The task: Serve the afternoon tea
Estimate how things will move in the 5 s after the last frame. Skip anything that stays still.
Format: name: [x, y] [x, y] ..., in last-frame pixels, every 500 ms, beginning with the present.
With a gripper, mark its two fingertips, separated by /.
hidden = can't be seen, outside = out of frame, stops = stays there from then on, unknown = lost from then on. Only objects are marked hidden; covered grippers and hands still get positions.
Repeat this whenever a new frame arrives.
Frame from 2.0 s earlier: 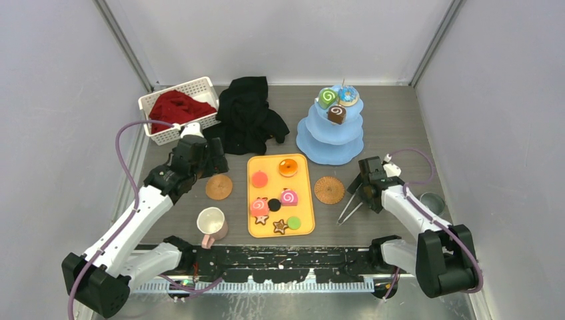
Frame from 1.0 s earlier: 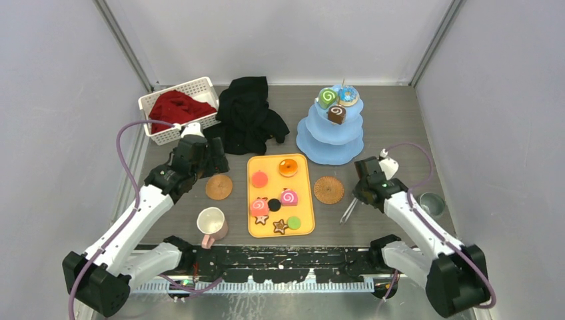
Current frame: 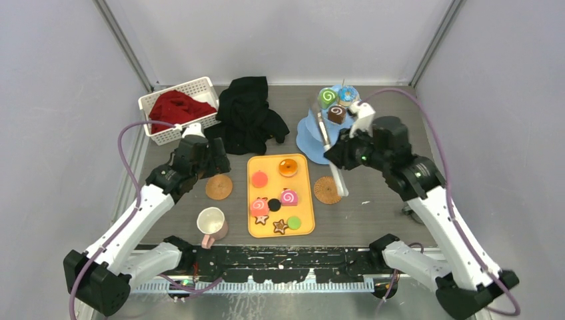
metal tongs: [328, 149] [318, 186] [318, 198] [321, 199] [320, 191] [319, 179] [319, 200] [315, 198] [312, 196] [308, 198] [322, 202]
robot's right gripper: [325, 154]/[329, 153] [308, 194]/[312, 192] [320, 202]/[324, 200] [319, 204]/[324, 202] [320, 190]/[327, 187] [316, 186]/[322, 184] [316, 209]/[325, 205] [311, 206]/[320, 203] [308, 202]/[319, 199] [305, 199]/[317, 196] [303, 196]/[316, 192]

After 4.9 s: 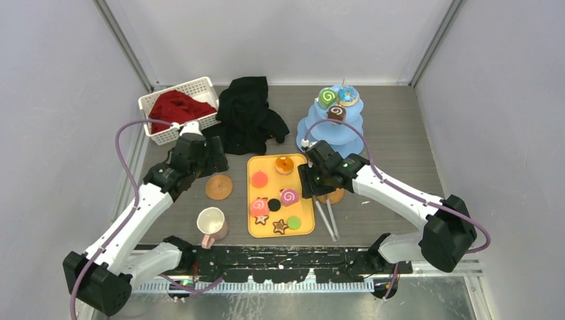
metal tongs: [321, 202] [325, 201] [324, 200] [325, 198] [335, 196] [348, 190] [364, 182] [370, 178] [367, 177] stops
robot's right gripper: [303, 196]/[316, 192] [322, 198]/[336, 196] [332, 205]/[338, 205] [331, 204]/[331, 204] [336, 197]/[336, 197] [366, 199]/[366, 199] [381, 186]/[381, 187] [369, 171]/[390, 181] [362, 168]/[383, 179] [355, 175]/[375, 185] [357, 174]/[378, 184]

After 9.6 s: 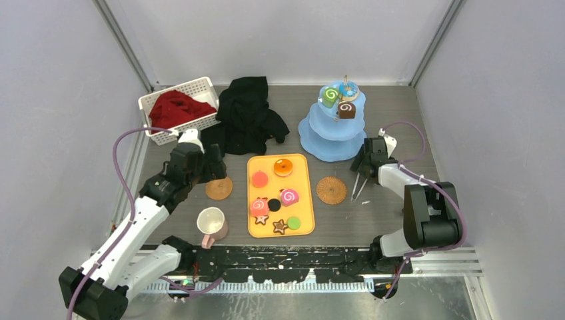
metal tongs: [365, 171] [366, 172] [366, 173] [366, 173] [366, 173] [366, 173] [369, 173] [350, 175] [322, 178] [305, 182] [312, 191]
robot's right gripper: [357, 168]/[374, 176] [363, 171]/[368, 174] [361, 171]/[373, 177] [357, 171]/[378, 181] [358, 170]/[379, 179] [358, 169]/[375, 176] [366, 173]/[370, 175] [377, 136]/[382, 138] [301, 147]/[305, 144] [306, 193]/[310, 191] [312, 198]/[318, 195]

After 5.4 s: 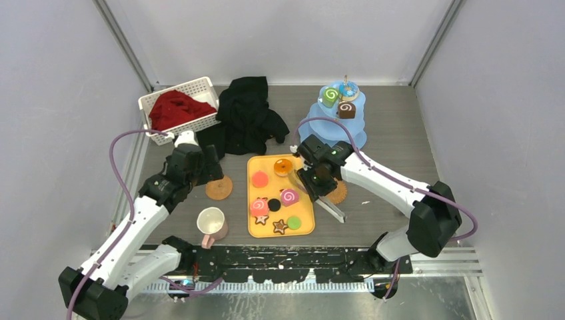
metal tongs: [316, 196] [312, 193] [309, 191] [318, 197] [319, 197] [319, 197] [322, 197] [326, 196] [350, 189] [367, 185] [372, 181]
robot's right gripper: [312, 201]/[321, 196] [308, 199]/[318, 193] [305, 194]/[317, 188] [303, 190]/[315, 184] [321, 192]/[334, 189] [321, 198]/[327, 197] [322, 197]/[322, 197] [331, 197]/[332, 197] [360, 194]/[361, 194] [375, 189]/[375, 189] [372, 173]/[388, 182]

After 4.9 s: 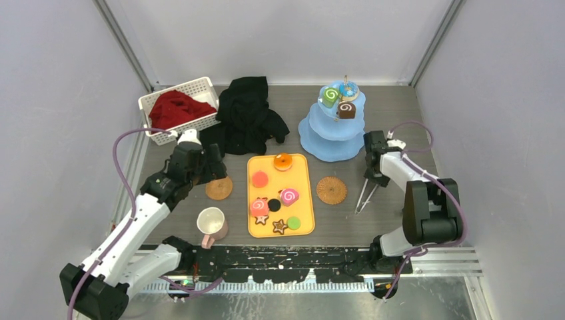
metal tongs: [372, 181] [372, 181] [371, 181] [370, 182] [367, 179] [365, 176] [365, 176] [363, 175] [362, 174] [365, 176] [343, 193]
robot's right gripper: [375, 181]/[383, 184] [366, 163]/[388, 177] [356, 177]/[378, 189] [356, 175]/[377, 187] [358, 174]/[372, 181] [356, 169]/[377, 177] [354, 172]/[376, 182] [353, 174]/[369, 181] [357, 171]/[365, 175] [367, 172]/[369, 173] [341, 192]/[345, 193]

